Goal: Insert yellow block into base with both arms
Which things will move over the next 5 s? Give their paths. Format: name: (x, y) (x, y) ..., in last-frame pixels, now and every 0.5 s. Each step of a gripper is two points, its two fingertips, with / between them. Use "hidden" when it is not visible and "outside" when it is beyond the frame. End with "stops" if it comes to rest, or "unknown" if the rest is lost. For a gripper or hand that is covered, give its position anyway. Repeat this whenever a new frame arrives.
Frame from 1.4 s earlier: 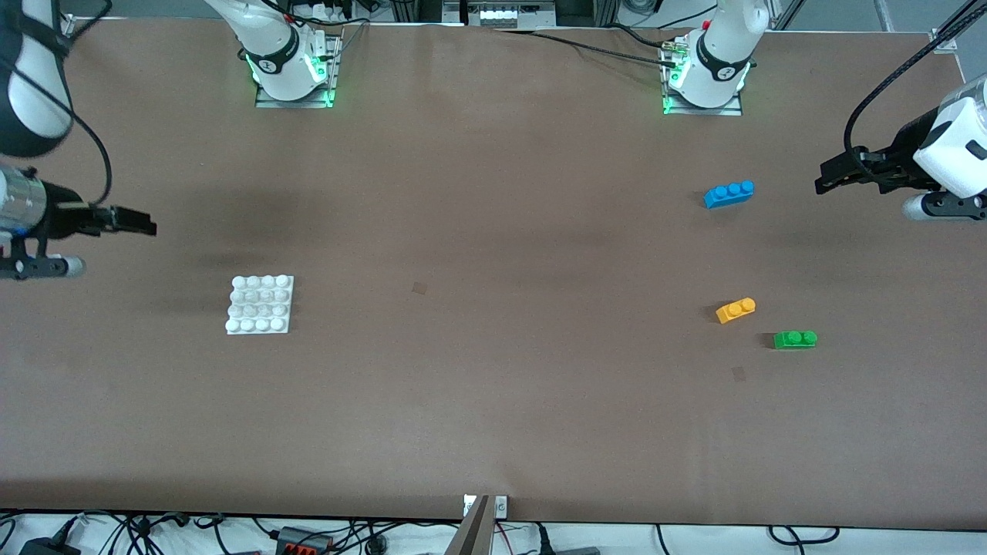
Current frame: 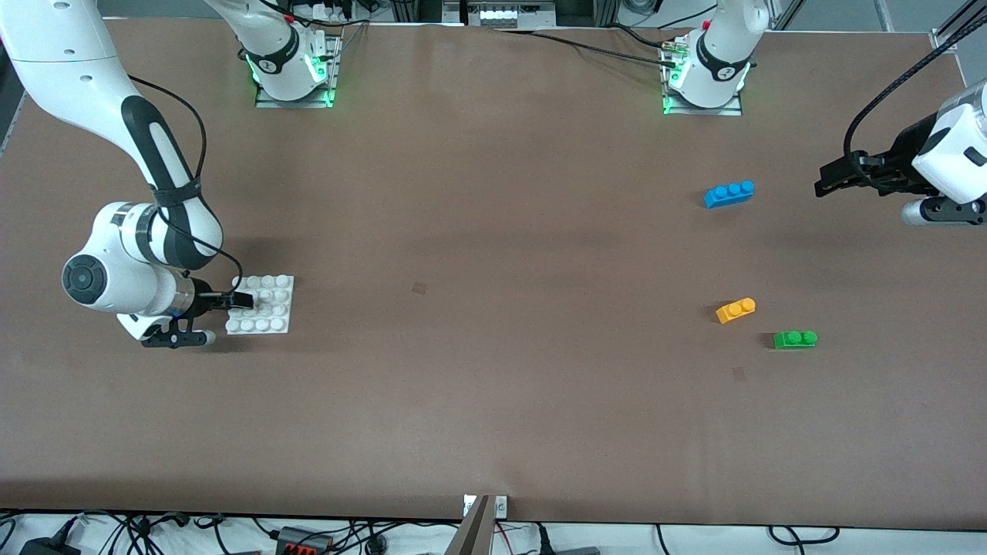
white studded base: (261, 304) (266, 304) (271, 304) (302, 304) (339, 304) (400, 295) (442, 293) (489, 287) (516, 287) stops
robot's left gripper: (818, 191)/(874, 191) (818, 191)/(874, 191) (818, 191)/(875, 191) (818, 191)/(875, 191) (818, 191)/(875, 191) (818, 191)/(875, 191) (818, 192)/(875, 192) (802, 207)/(856, 206) (749, 232)/(793, 254) (746, 291)/(769, 332) (743, 310)/(753, 350)
robot's right gripper: (210, 305)/(248, 304) (216, 305)/(254, 304) (230, 307)/(268, 304) (281, 305)/(316, 301) (301, 305)/(330, 301) (365, 298)/(392, 290) (407, 291)/(432, 289) (455, 283)/(480, 284) (486, 278)/(511, 282) (490, 276)/(514, 283) (474, 282)/(512, 291)

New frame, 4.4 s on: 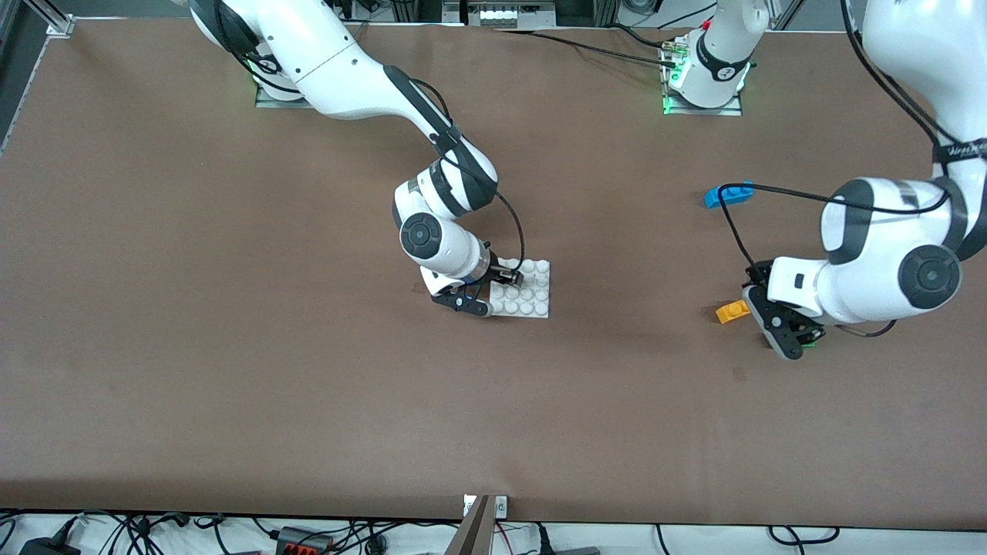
yellow block: (736, 310) (736, 310) (736, 310) (736, 310) (735, 310) (732, 308) (710, 298) (623, 270) (544, 260) (526, 271) (521, 276)
robot's left gripper: (745, 287)/(771, 328) (744, 310)/(754, 350) (731, 292)/(740, 332) (737, 288)/(747, 327) (731, 295)/(738, 323) (735, 303)/(739, 318) (715, 289)/(718, 304) (623, 259)/(625, 275) (548, 250)/(547, 265) (529, 262)/(529, 277) (523, 266)/(523, 280)
robot's right gripper: (490, 276)/(514, 283) (480, 281)/(516, 290) (367, 288)/(414, 297) (214, 254)/(270, 254) (132, 227)/(191, 225) (115, 228)/(173, 223) (101, 213)/(156, 208) (80, 188)/(138, 183) (67, 192)/(127, 189) (67, 195)/(128, 191) (72, 187)/(131, 183)

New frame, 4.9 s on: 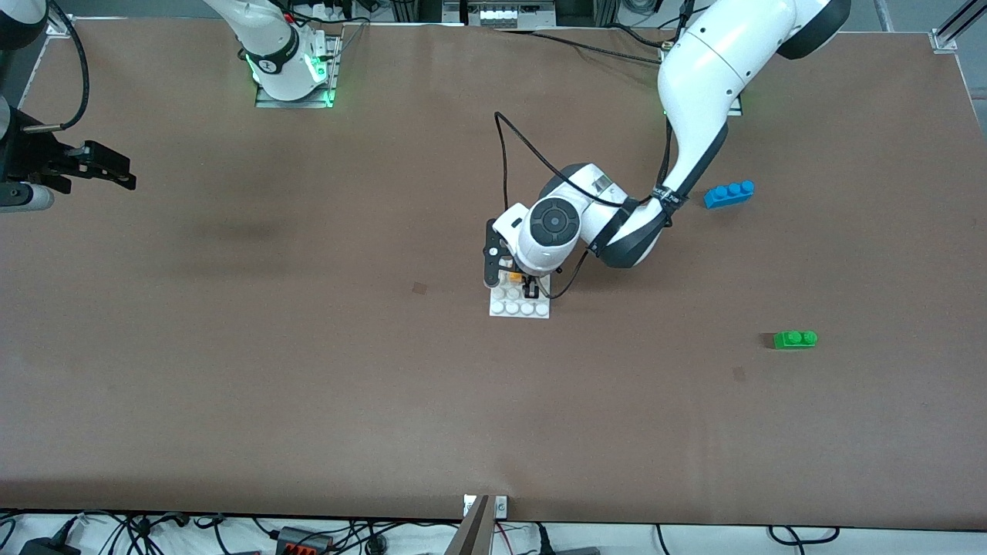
robot's left gripper: (524, 265)/(524, 279) (522, 268)/(522, 283) (523, 272)/(523, 287) (525, 264)/(526, 303) (555, 259)/(562, 305) (634, 280)/(652, 327) (719, 272)/(748, 317) (772, 260)/(823, 279) (824, 235)/(878, 231) (833, 213)/(890, 206) (821, 212)/(878, 202)
robot's right gripper: (71, 188)/(131, 184) (72, 186)/(131, 182) (72, 186)/(132, 182) (74, 189)/(132, 186) (69, 194)/(129, 191) (63, 193)/(122, 191) (60, 193)/(119, 191) (60, 193)/(120, 191) (64, 194)/(123, 191) (54, 199)/(115, 197) (51, 200)/(112, 198)

